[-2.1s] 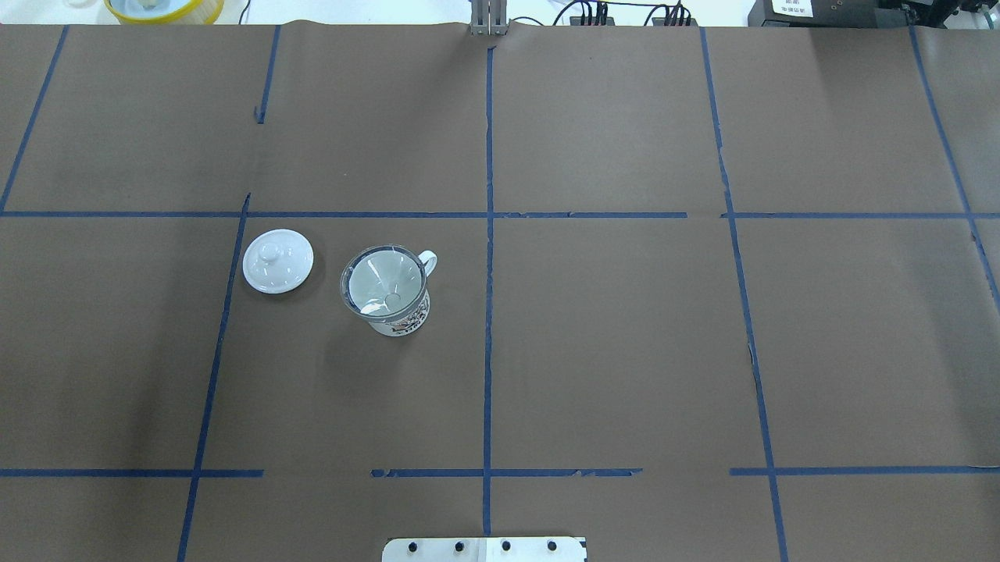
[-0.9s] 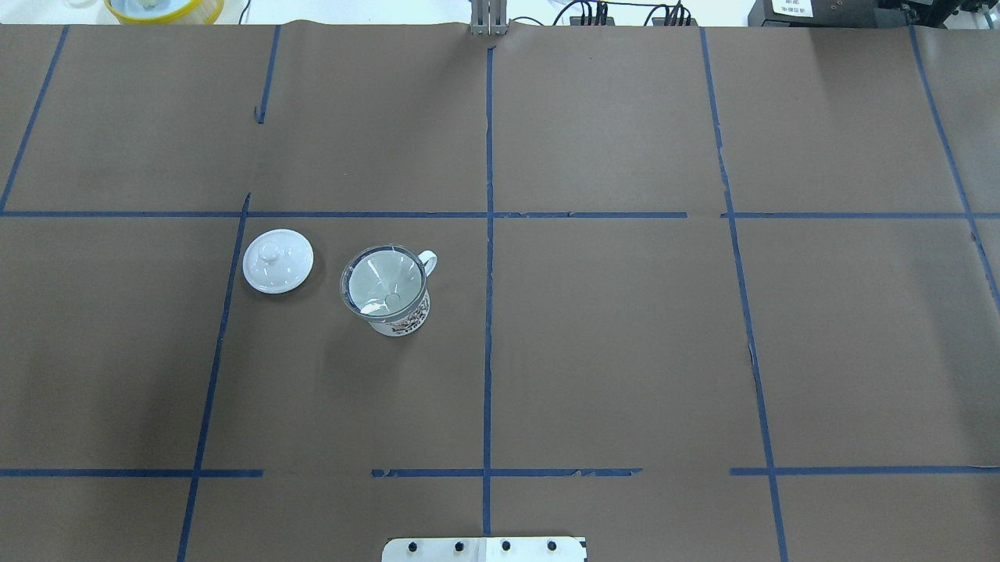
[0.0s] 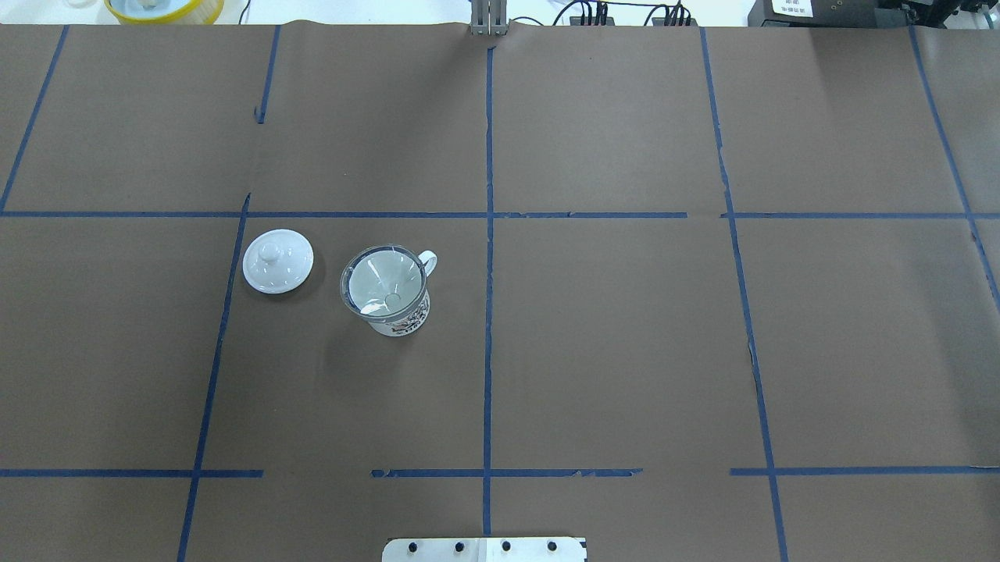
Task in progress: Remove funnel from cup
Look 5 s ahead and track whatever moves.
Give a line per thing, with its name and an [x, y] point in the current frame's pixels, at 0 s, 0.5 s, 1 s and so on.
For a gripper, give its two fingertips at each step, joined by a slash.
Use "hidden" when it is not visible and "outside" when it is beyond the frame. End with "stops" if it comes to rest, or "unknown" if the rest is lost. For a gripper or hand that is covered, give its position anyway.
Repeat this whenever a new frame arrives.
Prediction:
clear funnel: [384, 284] [384, 284] [384, 284] [384, 284] [384, 284] [384, 284] [384, 285] [382, 287] [373, 289] [362, 283] [333, 223]
robot's left gripper: outside outside/[25, 118] [140, 148]/[221, 154] [292, 214]/[366, 214] [377, 261]/[444, 260] [399, 284]/[457, 283] [413, 290]/[436, 289] [418, 289]/[424, 289] [414, 289]/[420, 289] [401, 282]/[408, 282] [359, 216]/[366, 216]

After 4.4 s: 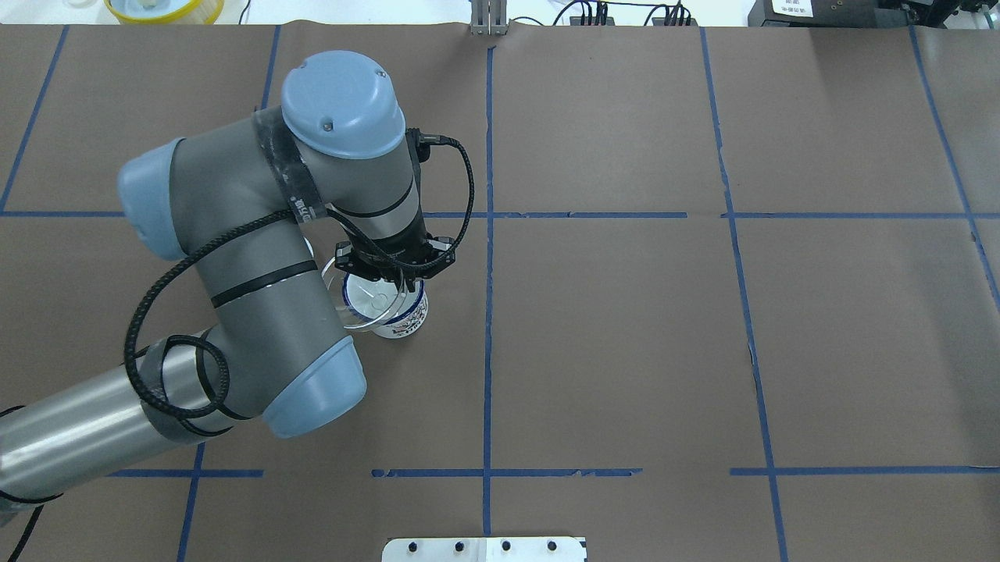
clear funnel: [366, 290] [337, 230] [308, 170] [296, 126] [302, 120] [315, 126] [325, 132] stops
robot's left gripper: [404, 284]/[411, 284] [364, 225]/[370, 225] [342, 145]/[347, 144] [327, 96]/[332, 93] [319, 85]/[321, 80] [327, 90]/[328, 86] [329, 98]/[330, 94] [329, 106]/[331, 99] [323, 124]/[336, 82] [319, 131]/[339, 80] [294, 179]/[330, 132]

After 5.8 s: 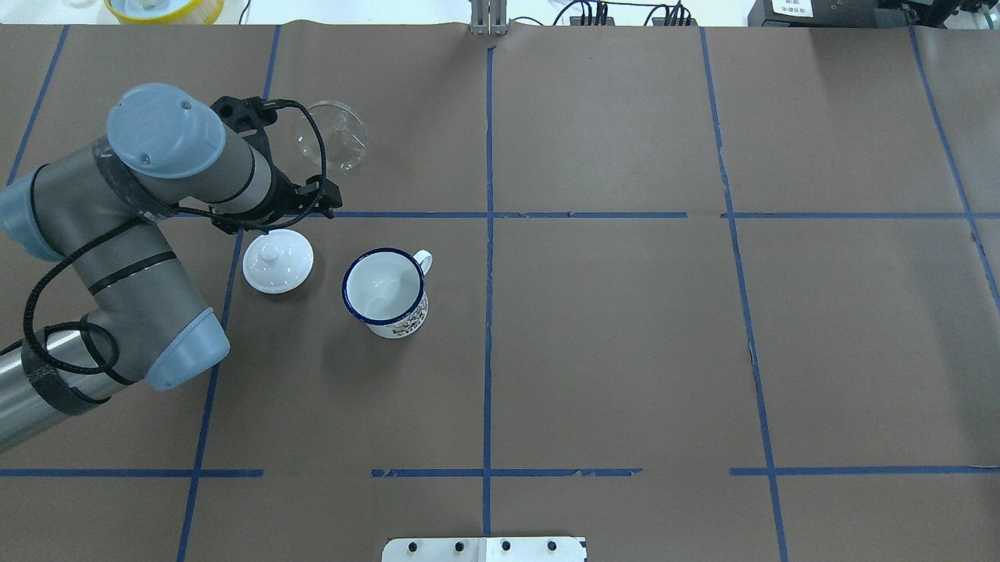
white lid with knob: [278, 261] [278, 261] [278, 261] [278, 261] [278, 261] [278, 261] [278, 261] [280, 261] [280, 256] [284, 248] [300, 239]
robot's left gripper: [269, 227]/[328, 213] [245, 241]/[304, 236] [241, 249]/[296, 248] [251, 249]/[288, 248] [249, 247]/[286, 246] [253, 246]/[289, 245] [255, 251]/[289, 250] [263, 258]/[288, 256] [264, 257]/[286, 256] [258, 241]/[281, 239] [255, 232]/[280, 229]

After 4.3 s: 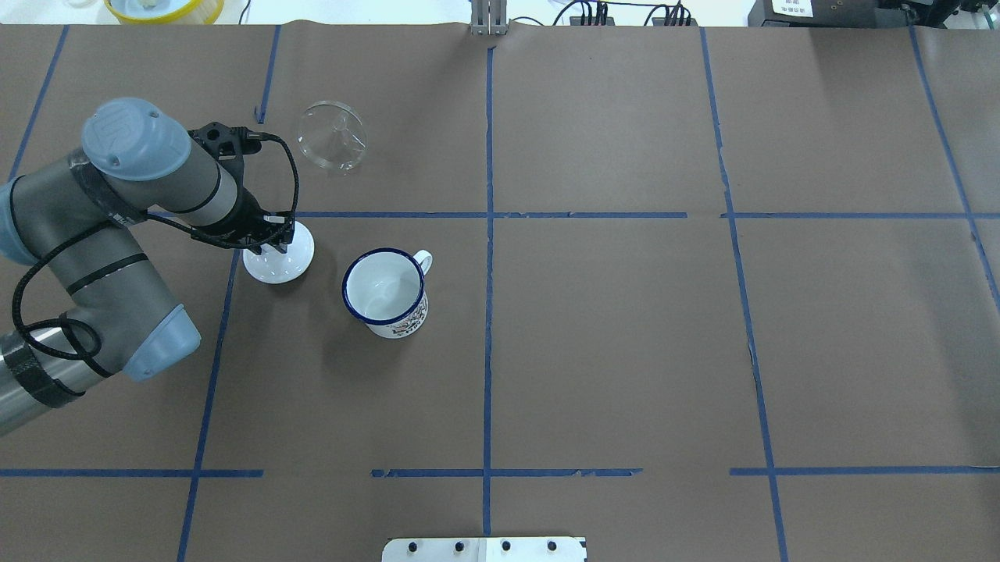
white lid with knob: [278, 251] [293, 242] [308, 233] [362, 267] [380, 280] stops
robot's left gripper: [262, 249]/[284, 247] [251, 235]/[275, 233] [286, 230]/[312, 225] [351, 264]/[376, 256] [366, 277]/[391, 270] [365, 278]/[389, 271] [363, 279]/[389, 271] [348, 281]/[402, 265] [326, 262]/[393, 242] [216, 173]/[289, 167] [1, 101]/[77, 110]

